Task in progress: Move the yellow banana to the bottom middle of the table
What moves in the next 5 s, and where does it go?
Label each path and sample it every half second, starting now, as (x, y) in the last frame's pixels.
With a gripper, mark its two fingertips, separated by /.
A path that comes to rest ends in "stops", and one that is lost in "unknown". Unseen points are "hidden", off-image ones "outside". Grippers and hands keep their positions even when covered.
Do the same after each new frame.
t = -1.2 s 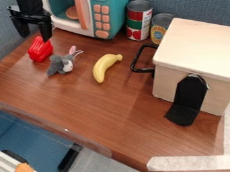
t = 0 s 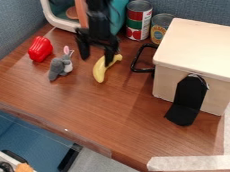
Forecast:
yellow banana: (104, 65) (105, 66) (100, 67) (109, 87) (115, 95) (120, 104) (124, 108) stops
black robot gripper: (85, 59)/(107, 65) (93, 70)/(113, 77) (90, 73)/(105, 77) (98, 89)/(114, 97) (95, 86)/(114, 96) (92, 83)/(114, 95) (90, 80)/(113, 94) (88, 79)/(111, 93) stops

